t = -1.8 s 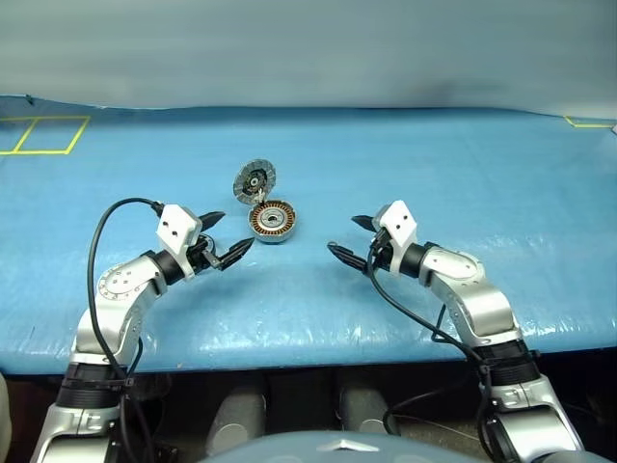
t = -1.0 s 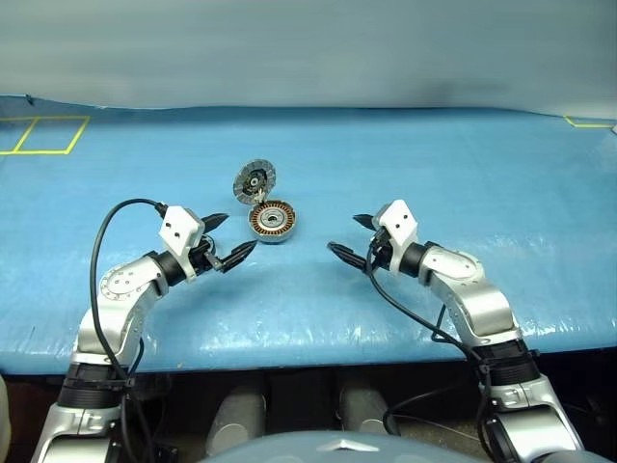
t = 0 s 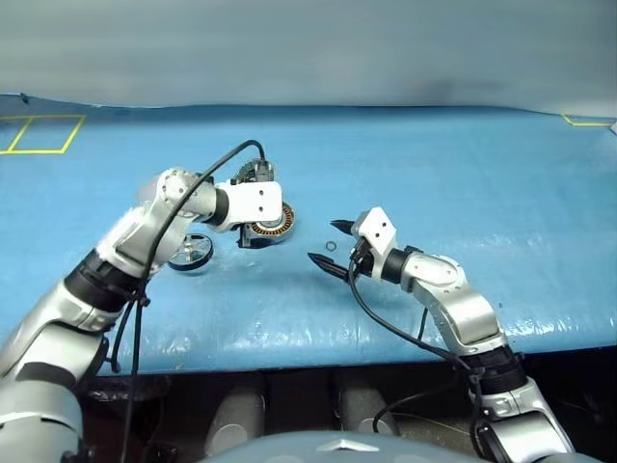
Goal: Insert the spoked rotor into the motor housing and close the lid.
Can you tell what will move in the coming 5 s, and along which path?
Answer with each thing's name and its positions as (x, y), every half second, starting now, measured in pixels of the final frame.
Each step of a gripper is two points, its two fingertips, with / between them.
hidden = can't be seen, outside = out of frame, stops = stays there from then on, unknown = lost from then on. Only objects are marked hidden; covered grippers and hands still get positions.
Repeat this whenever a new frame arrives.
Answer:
motor housing with lid: (265, 203) (265, 203) (265, 203) (265, 203) (265, 203) (266, 204) (271, 215) (274, 227) (274, 237) stops
left gripper: (271, 188)/(269, 240) (276, 200)/(250, 240) (277, 207)/(248, 243) (275, 211)/(246, 249) (273, 216)/(251, 248) (273, 219)/(258, 245) (277, 228)/(258, 255) (279, 236)/(249, 270) (274, 237)/(239, 287) (276, 244)/(260, 299) (281, 250)/(292, 290)
right gripper: (330, 223)/(308, 254) (341, 220)/(320, 253) (345, 219)/(322, 251) (346, 218)/(323, 250) (348, 218)/(323, 248) (348, 217)/(323, 248) (348, 217)/(323, 248) (351, 216)/(324, 246) (352, 216)/(325, 245) (348, 227)/(323, 254) (343, 238)/(320, 261)

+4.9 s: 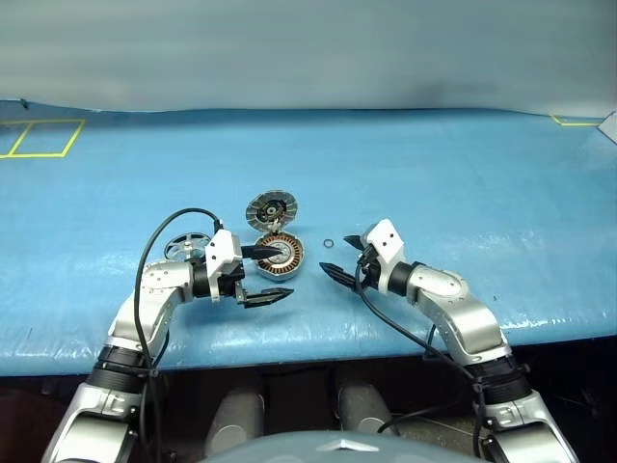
small metal ring: (331, 245) (331, 245) (331, 245) (331, 244) (332, 243) (304, 241) (285, 247) (277, 252) stops
left gripper: (282, 251)/(294, 290) (273, 247)/(286, 286) (263, 243)/(278, 282) (255, 241)/(272, 279) (251, 242)/(270, 279) (241, 242)/(262, 276) stops
right gripper: (343, 238)/(319, 262) (344, 237)/(322, 257) (345, 235)/(326, 251) (342, 235)/(327, 247) (334, 238)/(327, 245) (307, 235)/(299, 244) (288, 242)/(281, 250) (280, 248)/(274, 254) stops

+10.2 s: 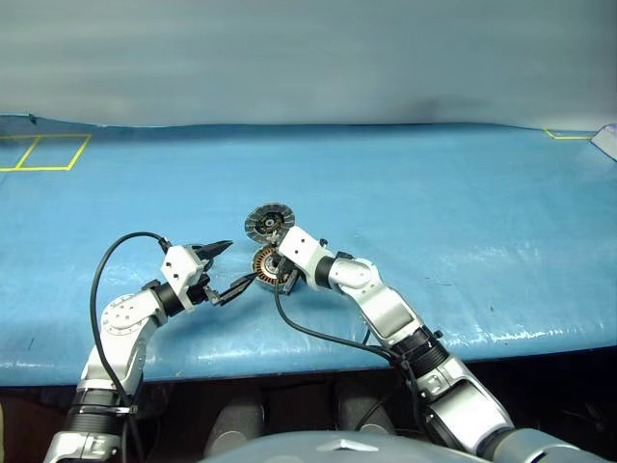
motor housing with lid: (273, 247) (274, 245) (275, 243) (275, 243) (275, 243) (277, 243) (279, 244) (281, 245) (284, 245) stops
small metal ring: (276, 261) (278, 260) (279, 260) (279, 260) (279, 260) (281, 259) (283, 259) (283, 259) hidden hidden (288, 260)
right gripper: (276, 257)/(272, 262) (279, 252)/(275, 259) (281, 250)/(279, 256) (277, 251)/(274, 257) (278, 252)/(275, 258) (280, 252)/(277, 259) (282, 253)/(279, 260) (283, 254)/(280, 261) (285, 254)/(282, 261) stops

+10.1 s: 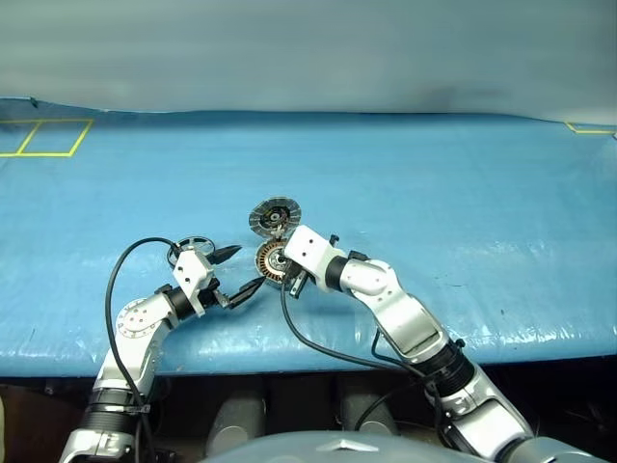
small metal ring: (281, 258) (281, 258) (281, 258) (281, 258) (281, 258) (280, 259) (276, 261) (276, 261) (275, 262) (272, 264) (270, 264)
right gripper: (281, 250)/(279, 256) (284, 251)/(281, 257) (288, 250)/(285, 256) (292, 249)/(289, 255) (290, 248)/(287, 253) (288, 250)/(285, 256) (283, 253)/(280, 259) (283, 253)/(280, 259) (284, 254)/(281, 260) (279, 257)/(277, 263) (269, 261)/(266, 267)

